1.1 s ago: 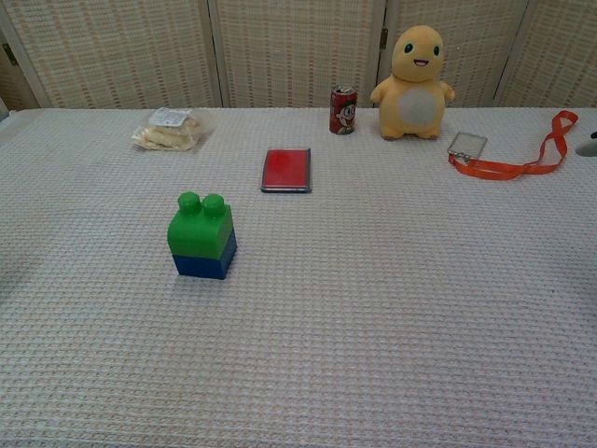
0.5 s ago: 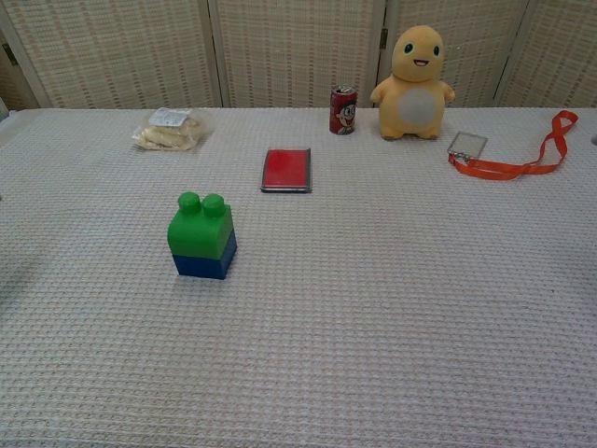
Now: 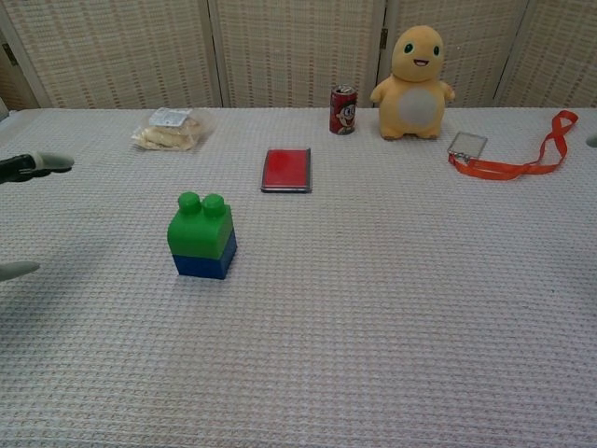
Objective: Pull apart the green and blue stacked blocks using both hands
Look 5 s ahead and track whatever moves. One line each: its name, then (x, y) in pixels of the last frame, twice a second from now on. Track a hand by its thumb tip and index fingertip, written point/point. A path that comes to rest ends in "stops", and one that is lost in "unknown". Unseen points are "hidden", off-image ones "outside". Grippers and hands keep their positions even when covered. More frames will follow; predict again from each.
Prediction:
green toy block: (201, 227) (201, 227) (201, 227) (201, 229) (201, 225) (183, 195) (174, 174) (167, 158) (173, 157) (186, 162) (190, 165)
blue toy block: (206, 250) (206, 250) (206, 250) (206, 252) (205, 249) (194, 217) (192, 200) (187, 187) (194, 186) (206, 191) (212, 194)
left robot hand: (38, 266)/(73, 161) (147, 244)/(158, 157) (185, 249)/(190, 164) (201, 253)/(206, 172) (207, 246)/(213, 187) (192, 218)/(188, 162) (184, 194)/(176, 136) (177, 176)/(164, 120) (184, 172)/(170, 120) (198, 177)/(187, 122) (205, 179)/(196, 126)
right robot hand: (595, 245)/(587, 142) (595, 243)/(591, 136) outside outside outside (595, 247)/(572, 140) (496, 268)/(457, 170) (382, 245)/(361, 162) (298, 224)/(296, 157) (239, 221)/(248, 162) (207, 225)/(224, 167)

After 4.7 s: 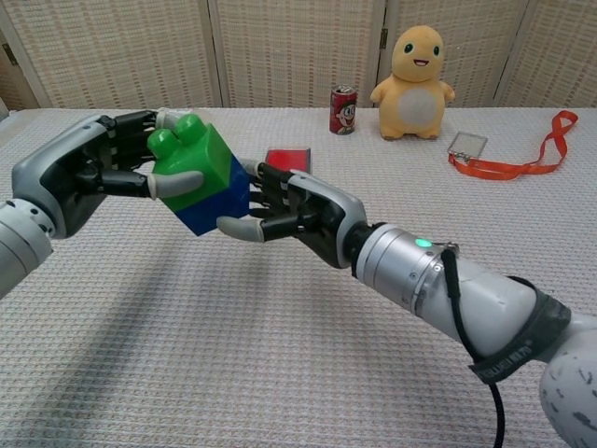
green toy block: (190, 163) (190, 166) (182, 169) (184, 169) (186, 168) (176, 141) (145, 141) (131, 195) (144, 234) (180, 241) (201, 245)
blue toy block: (211, 193) (213, 195) (217, 189) (220, 187) (222, 184) (237, 191) (258, 177) (331, 200) (371, 231) (367, 245) (366, 254)
left robot hand: (202, 178)/(194, 121) (207, 179)/(198, 130) (196, 179)/(185, 133) (197, 178)/(187, 133) (199, 176)/(188, 131) (188, 150)/(174, 103) (157, 151)/(145, 101) (142, 210)/(137, 160) (152, 250)/(149, 201) (154, 240)/(163, 175) (95, 232)/(122, 151)
right robot hand: (217, 222)/(231, 163) (200, 228)/(219, 170) (205, 214)/(222, 163) (207, 208)/(224, 161) (209, 206)/(226, 158) (228, 213)/(241, 163) (253, 204)/(259, 144) (335, 230)/(320, 168) (379, 260)/(358, 200) (394, 251)/(357, 182) (458, 238)/(407, 155)

